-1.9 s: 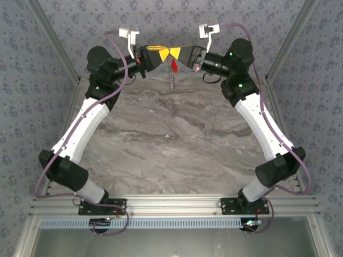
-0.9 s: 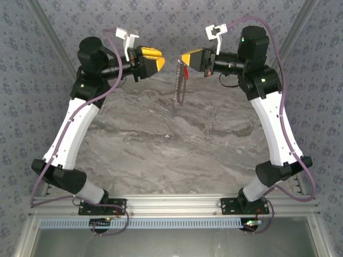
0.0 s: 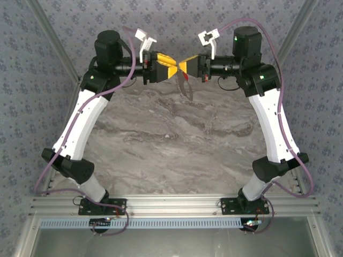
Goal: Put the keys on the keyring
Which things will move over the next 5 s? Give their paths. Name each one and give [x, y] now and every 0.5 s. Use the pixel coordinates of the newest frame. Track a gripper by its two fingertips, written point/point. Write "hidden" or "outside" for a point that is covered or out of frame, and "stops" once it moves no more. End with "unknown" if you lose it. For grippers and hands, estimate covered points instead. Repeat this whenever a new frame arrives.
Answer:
metal key holder plate with rings: [184, 84] [184, 88] [182, 88] [183, 82] [184, 76] [181, 77] [175, 78] [182, 75] [179, 74] [175, 81] [175, 83]
key with red tag: [185, 76] [185, 79] [184, 79] [183, 73] [183, 68] [182, 66] [181, 66] [181, 66] [183, 66] [180, 70] [180, 74]
robot's left gripper: [175, 64]/[176, 69] [178, 65]/[179, 69] [179, 67]/[179, 67] [181, 64]/[181, 64] [181, 55]/[181, 55] [181, 53]/[181, 53] [180, 52]/[180, 52] [181, 52]/[181, 52] [181, 53]/[181, 53] stops
robot's right gripper: [180, 66]/[181, 65] [180, 66]/[180, 66] [181, 65]/[181, 65] [193, 58]/[196, 57] [187, 63]/[191, 62] [184, 62]/[188, 61] [182, 63]/[186, 62] [183, 65]/[187, 63] [182, 63]/[184, 62] [180, 66]/[182, 65] [180, 69]/[182, 68]

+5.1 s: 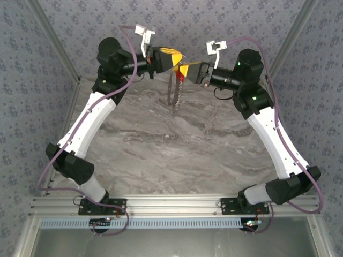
metal key holder plate with rings: [175, 84] [176, 77] [177, 80] [178, 79] [178, 80] [178, 80] [178, 80] [175, 79] [172, 78] [177, 82] [184, 97]
key with red tag: [180, 75] [182, 69] [182, 67] [183, 64] [183, 61] [182, 59] [182, 59] [182, 64] [182, 57] [182, 62] [186, 81]
robot's left gripper: [181, 55]/[181, 55] [179, 53]/[179, 53] [179, 54]/[179, 54] [176, 53]/[176, 53] [174, 55]/[174, 55] [173, 55]/[173, 55] [173, 56]/[173, 56] [173, 56]/[173, 56] [173, 56]/[173, 56] [173, 56]/[173, 56] [153, 54]/[160, 58]
robot's right gripper: [181, 69]/[182, 68] [180, 71]/[183, 70] [178, 71]/[181, 70] [180, 71]/[180, 71] [183, 70]/[183, 70] [181, 65]/[182, 65] [181, 65]/[181, 65] [181, 71]/[181, 71] [180, 63]/[180, 63] [180, 66]/[180, 66] [185, 89]/[185, 89]

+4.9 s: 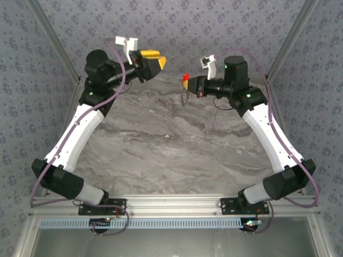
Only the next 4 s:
metal key holder plate with rings: [185, 94] [179, 106] [176, 106] [176, 119] [178, 128] stops
key with red tag: [186, 78] [184, 94] [180, 98] [179, 122] [181, 141] [178, 147] stops
robot's left gripper: [159, 54]/[165, 58] [137, 72]/[152, 73] [127, 89]/[143, 87] [125, 96]/[141, 93] [125, 105]/[141, 102] [120, 105]/[137, 102] [110, 112]/[130, 110] [92, 126]/[111, 123] [98, 125]/[115, 123]
robot's right gripper: [185, 84]/[185, 84] [184, 100]/[184, 100] [180, 101]/[180, 101] [177, 128]/[177, 128] [182, 139]/[184, 139] [195, 127]/[208, 131] [228, 113]/[244, 121] [237, 120]/[255, 125] [233, 123]/[251, 126]

